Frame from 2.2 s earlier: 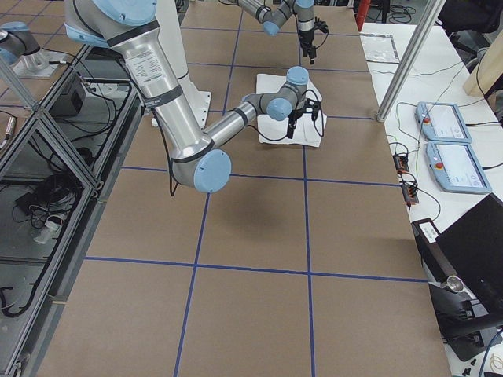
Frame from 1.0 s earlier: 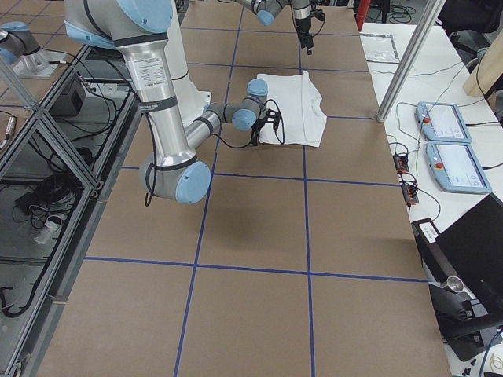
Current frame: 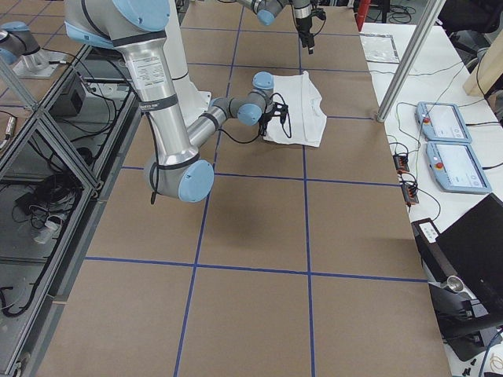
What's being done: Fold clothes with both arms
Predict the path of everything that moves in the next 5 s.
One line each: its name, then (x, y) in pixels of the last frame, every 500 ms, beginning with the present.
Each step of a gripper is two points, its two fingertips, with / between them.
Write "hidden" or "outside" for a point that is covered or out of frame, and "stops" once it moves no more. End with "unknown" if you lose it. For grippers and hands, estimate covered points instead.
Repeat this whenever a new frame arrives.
white T-shirt: (291, 110) (285, 114) (269, 123) (252, 133) (239, 140) (231, 142) (223, 144) stops
robot's left gripper: (304, 48)/(310, 54) (304, 48)/(310, 55) (304, 48)/(310, 54) (305, 46)/(310, 52) (306, 45)/(311, 51) (304, 46)/(310, 52) (284, 63)/(289, 70) (251, 84)/(258, 91) (236, 94)/(243, 101) (232, 97)/(238, 104) (236, 101)/(238, 103)
robot's right gripper: (263, 136)/(263, 136) (251, 141)/(251, 141) (239, 148)/(239, 148) (205, 156)/(205, 156) (167, 151)/(167, 151) (165, 145)/(163, 150) (209, 118)/(202, 133) (238, 104)/(233, 122) (245, 99)/(241, 118) stops

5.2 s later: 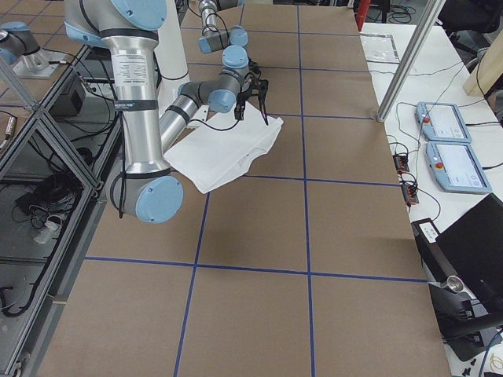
white T-shirt: (222, 143) (241, 135) (260, 126) (278, 119) (289, 117) stops
robot's left gripper: (239, 101)/(239, 102) (259, 92)/(259, 92) (286, 84)/(286, 84) (315, 89)/(315, 89) (331, 91)/(331, 91) (336, 86)/(339, 88) (325, 72)/(330, 77) (306, 58)/(310, 63) (292, 51)/(295, 55) (289, 52)/(292, 56) (288, 52)/(291, 56)
robot's right gripper: (246, 101)/(242, 119) (246, 101)/(242, 119) (248, 102)/(243, 120) (249, 100)/(244, 118) (250, 101)/(245, 119) (257, 100)/(252, 118) (267, 103)/(263, 120) (265, 106)/(264, 120) (257, 112)/(258, 123) (247, 118)/(249, 128) (242, 123)/(244, 132)

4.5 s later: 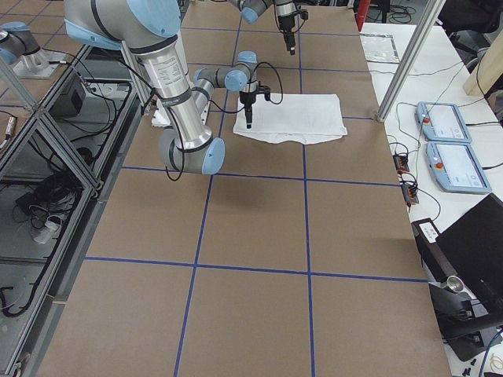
robot's right gripper: (247, 118)/(248, 128) (242, 123)/(244, 132) (240, 124)/(243, 133) (241, 126)/(243, 134) (244, 131)/(247, 140) (245, 135)/(248, 145) (250, 124)/(255, 134) (256, 119)/(260, 129) (261, 118)/(266, 128) (263, 123)/(269, 132) (265, 125)/(270, 134)

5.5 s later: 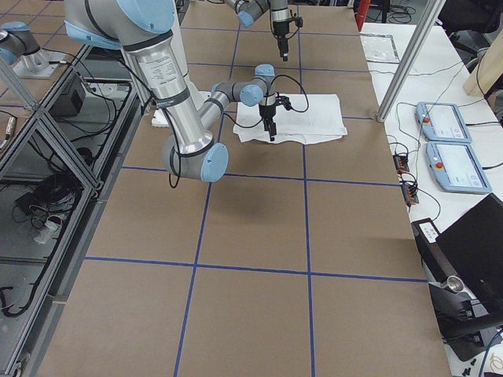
robot's left gripper: (282, 58)/(285, 62) (282, 58)/(285, 62) (282, 58)/(285, 62) (282, 58)/(285, 62) (282, 58)/(285, 62) (282, 58)/(285, 62) (283, 59)/(285, 62) (283, 59)/(286, 63) (283, 58)/(285, 62) (273, 64)/(277, 68) (243, 86)/(248, 92)
robot's right gripper: (266, 131)/(272, 141) (269, 141)/(275, 151) (277, 126)/(284, 136) (274, 122)/(281, 132) (273, 126)/(279, 135) (273, 130)/(279, 139) (278, 134)/(284, 144) (278, 141)/(284, 150) (282, 138)/(289, 149) (279, 123)/(285, 135) (276, 115)/(280, 129)

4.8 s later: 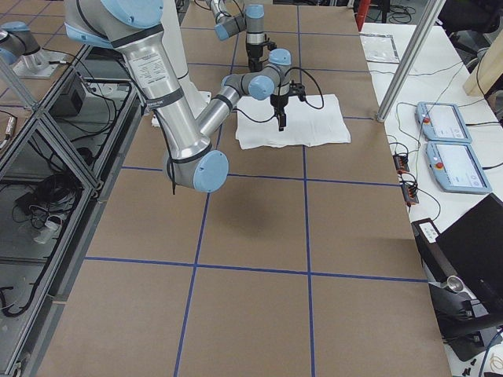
robot's left gripper: (254, 78)/(259, 83) (239, 92)/(244, 99) (239, 96)/(244, 102) (240, 98)/(244, 104) (241, 101)/(243, 104) (242, 102)/(242, 102) (243, 101)/(244, 101) (246, 97)/(246, 97) stops
robot's right gripper: (276, 118)/(281, 131) (275, 114)/(279, 128) (275, 114)/(279, 127) (275, 113)/(279, 127) (275, 113)/(279, 127) (275, 112)/(278, 126) (268, 109)/(266, 123) (258, 110)/(252, 123) (254, 117)/(246, 129) (250, 124)/(241, 136) (243, 128)/(234, 139)

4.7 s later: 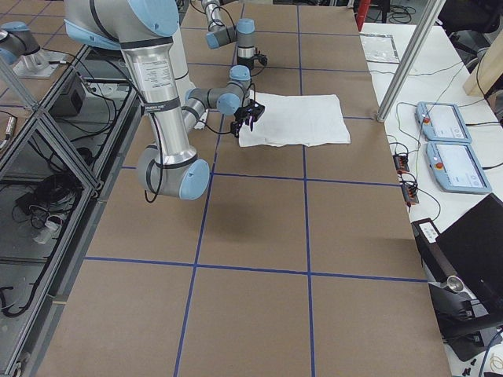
white T-shirt: (292, 120) (292, 120) (292, 120) (292, 120) (292, 120) (292, 119) (292, 120) (292, 120) (292, 119) (286, 117) (276, 115)
robot's left gripper: (246, 95)/(246, 95) (246, 95)/(246, 95) (246, 95)/(246, 95) (246, 95)/(246, 95) (245, 94)/(246, 94) (245, 94)/(245, 94) (245, 94)/(245, 94) (245, 94)/(245, 94) (245, 94)/(245, 94) (240, 86)/(240, 86) (222, 77)/(222, 77)
robot's right gripper: (246, 126)/(237, 137) (244, 128)/(234, 139) (246, 132)/(236, 143) (246, 133)/(237, 143) (243, 132)/(234, 143) (242, 132)/(233, 143) (242, 133)/(234, 142) (241, 134)/(239, 137) (243, 130)/(242, 131) (239, 120)/(239, 121) (217, 107)/(217, 107)

